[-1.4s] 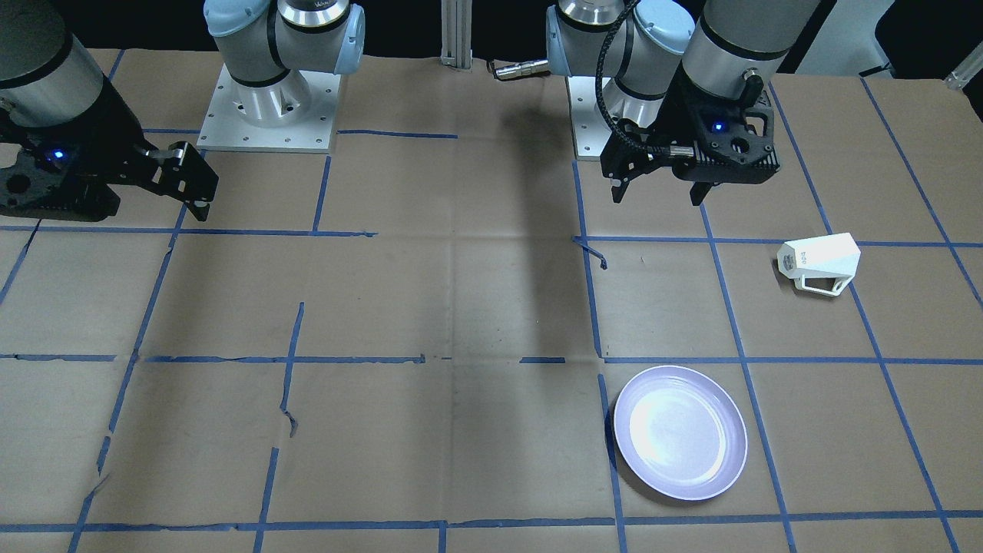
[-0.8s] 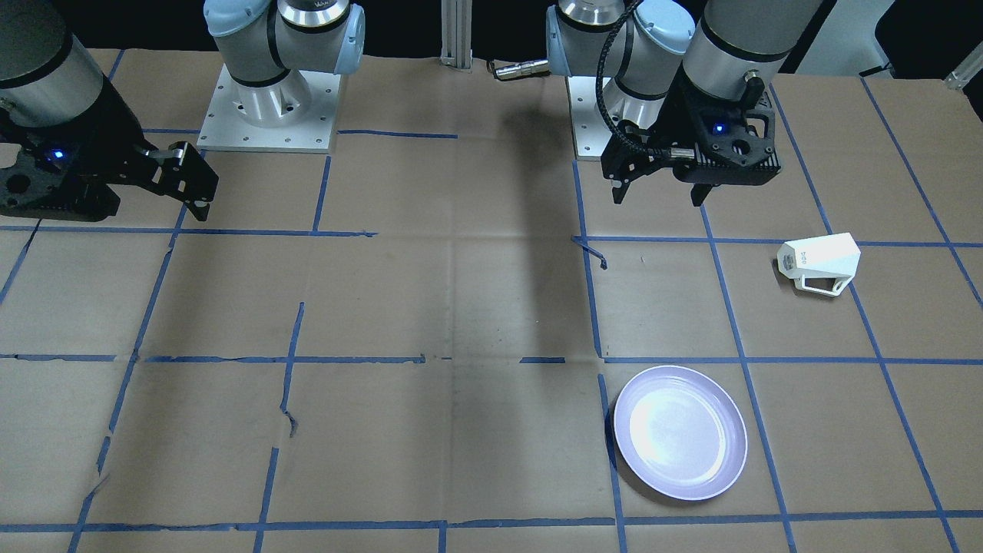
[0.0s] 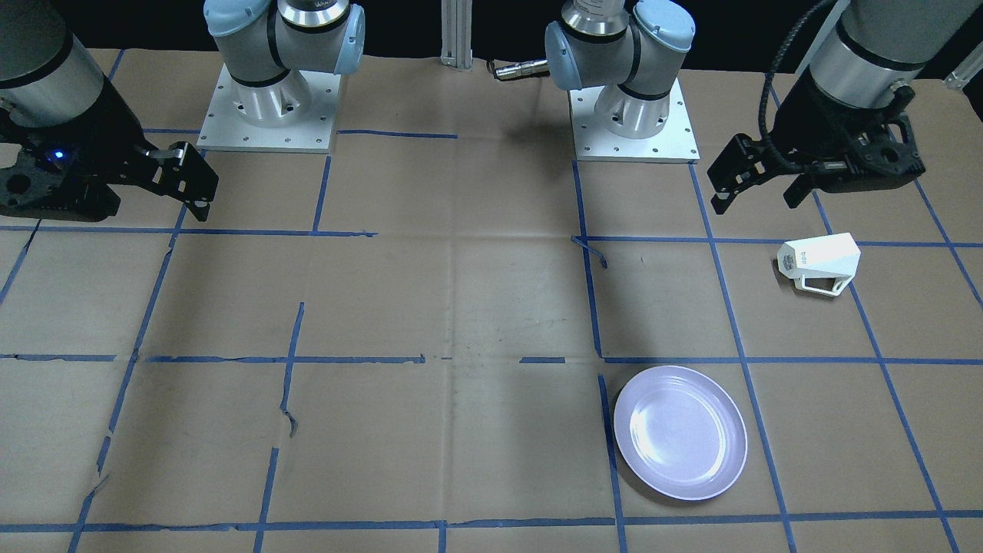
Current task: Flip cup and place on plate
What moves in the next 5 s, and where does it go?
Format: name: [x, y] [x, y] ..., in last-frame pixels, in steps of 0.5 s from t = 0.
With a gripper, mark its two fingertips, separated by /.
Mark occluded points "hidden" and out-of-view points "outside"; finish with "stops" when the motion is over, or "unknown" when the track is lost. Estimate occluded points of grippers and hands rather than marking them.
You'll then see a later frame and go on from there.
white faceted cup with handle: [819, 261] [819, 261] [819, 261] [819, 261] [819, 261] [819, 261] [819, 261] [830, 263] [843, 265] [836, 281] [812, 309]
robot's left gripper: [785, 204]/[719, 209] [887, 204]/[823, 203] [939, 217]/[893, 208] [919, 246]/[895, 234] [875, 254]/[864, 233] [847, 250]/[845, 225] [841, 250]/[839, 225] [836, 245]/[835, 240] [856, 245]/[855, 243] [854, 244]/[854, 243] [816, 284]/[814, 283]

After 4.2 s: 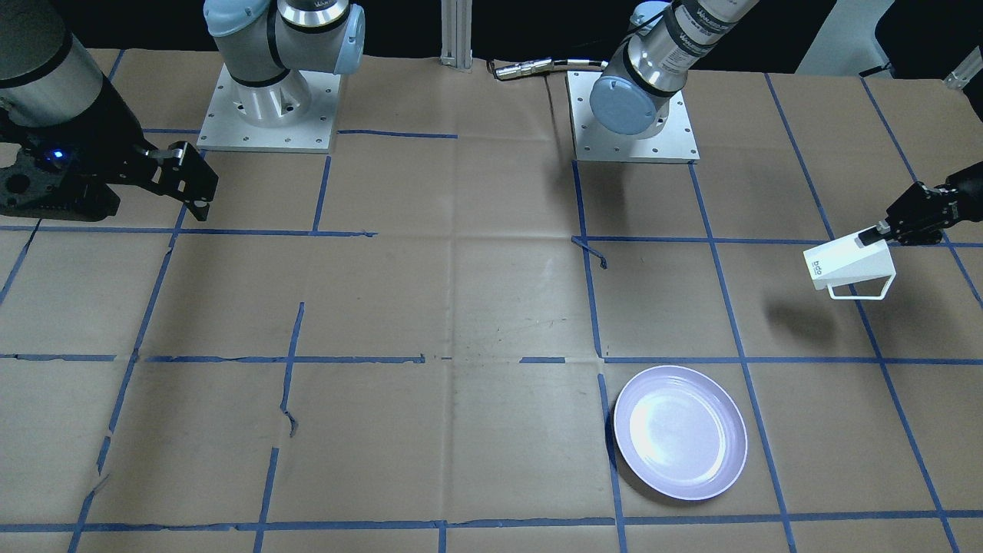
white faceted cup with handle: [849, 266] [825, 294] [796, 326] [757, 368] [719, 409] [699, 422] [691, 417] [682, 411] stops
robot's left gripper: [860, 243]/[860, 242] [841, 258]/[839, 257] [787, 309]/[785, 308] [729, 362]/[726, 361] [701, 392]/[699, 392] [670, 397]/[668, 396] [665, 399]/[659, 397] [694, 395]/[642, 375] [707, 325]/[638, 307] [692, 244]/[619, 233] [685, 231]/[613, 222]

